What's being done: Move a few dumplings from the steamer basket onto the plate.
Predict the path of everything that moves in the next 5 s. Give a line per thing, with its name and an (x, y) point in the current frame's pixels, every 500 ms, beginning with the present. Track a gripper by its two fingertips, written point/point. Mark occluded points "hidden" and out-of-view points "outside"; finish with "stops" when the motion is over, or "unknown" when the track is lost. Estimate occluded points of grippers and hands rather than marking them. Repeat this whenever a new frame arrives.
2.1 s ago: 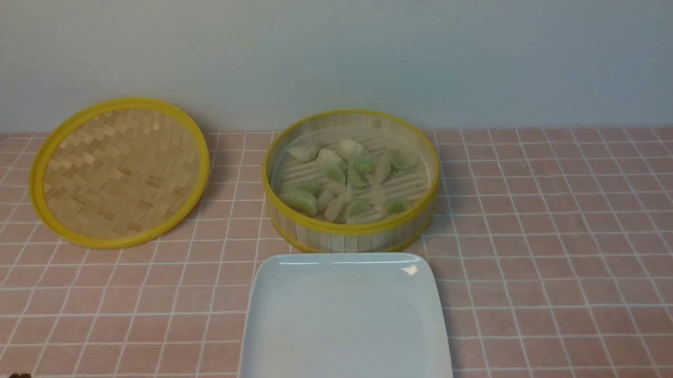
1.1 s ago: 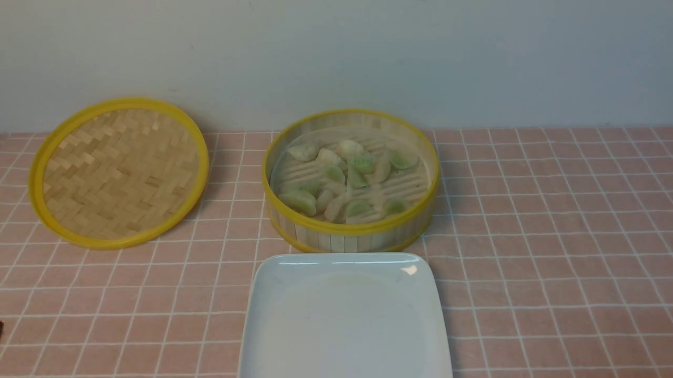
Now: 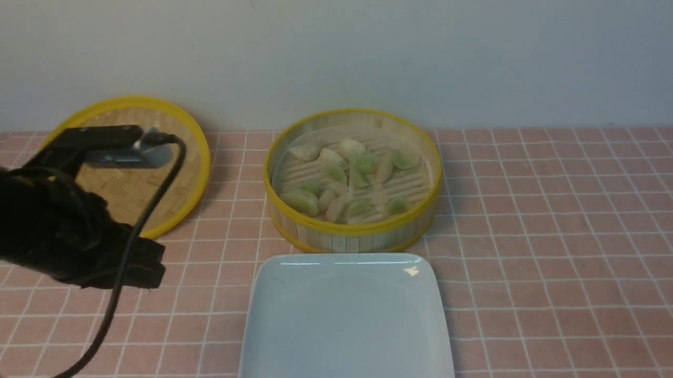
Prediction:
pale green dumpling: (300, 201) (300, 201) (300, 201) (297, 174) (292, 129) (306, 196) (332, 331) (396, 347) (389, 364) stops
robot's left gripper: (159, 278)/(159, 278) (281, 153)/(282, 154) (301, 158)/(320, 167) (301, 180)/(314, 187) (300, 113)/(306, 116) (326, 171)/(331, 173) (336, 312)/(342, 315) (325, 276)/(339, 284) (220, 147)/(220, 147) (99, 133)/(99, 133) (90, 182)/(90, 182)
robot's right gripper: outside outside (663, 261)/(663, 261) (660, 261)/(660, 261) (655, 271)/(655, 271) (651, 271)/(651, 271) (650, 277)/(650, 277) (600, 181)/(600, 181) (434, 147)/(441, 144) (380, 205)/(407, 189) (383, 210)/(402, 199)

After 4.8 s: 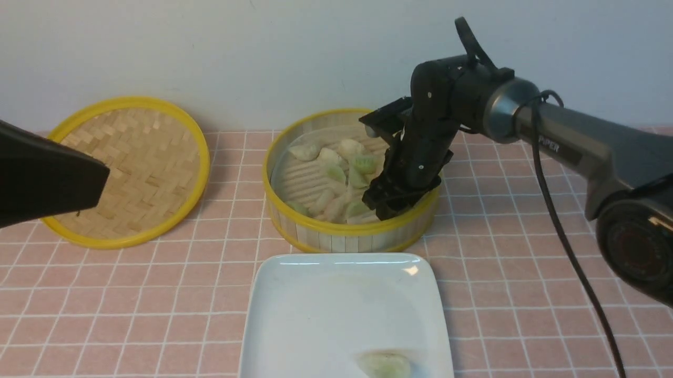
pale green dumpling: hidden (391, 133) (360, 298) (361, 301) (362, 299) (362, 297) (362, 297) (362, 297) hidden (362, 297) (362, 297)
pale green dumpling: (357, 210) (357, 210) hidden (357, 210) (357, 210) (374, 190) (401, 156) hidden (339, 340) stops
robot's left gripper: (91, 182)/(91, 182) (89, 182)/(89, 182) (89, 182)/(89, 182) (89, 182)/(89, 182) (89, 182)/(89, 182) (79, 176)/(79, 176) (80, 176)/(80, 176) (82, 177)/(82, 177) (84, 178)/(84, 178) (84, 179)/(84, 179) (111, 240)/(111, 240)
robot's right gripper: (385, 218)/(404, 206) (371, 135)/(393, 126) (337, 308)/(359, 295) (329, 262)/(369, 236) (359, 206)/(387, 188) (346, 208)/(365, 198) (388, 168)/(409, 156) (353, 263)/(377, 249) (321, 340)/(348, 325) (333, 231)/(362, 213) (652, 93)/(652, 93)

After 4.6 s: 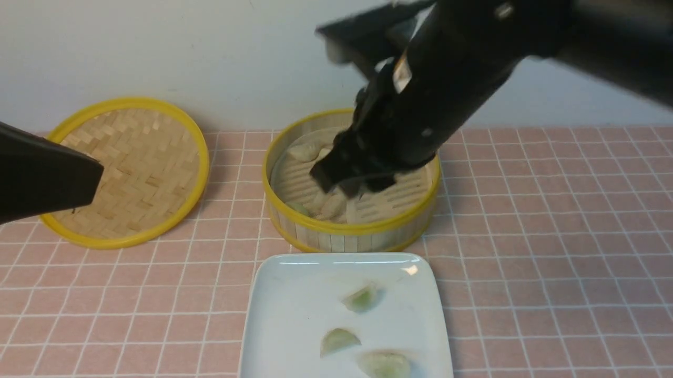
robot's left gripper: (85, 180)/(85, 180) (123, 249)/(123, 249) (174, 161)/(174, 161) (33, 185)/(33, 185) (31, 211)/(31, 211) (19, 313)/(19, 313) outside stops
robot's right gripper: (349, 188)/(367, 177) outside outside outside outside outside outside outside outside outside outside

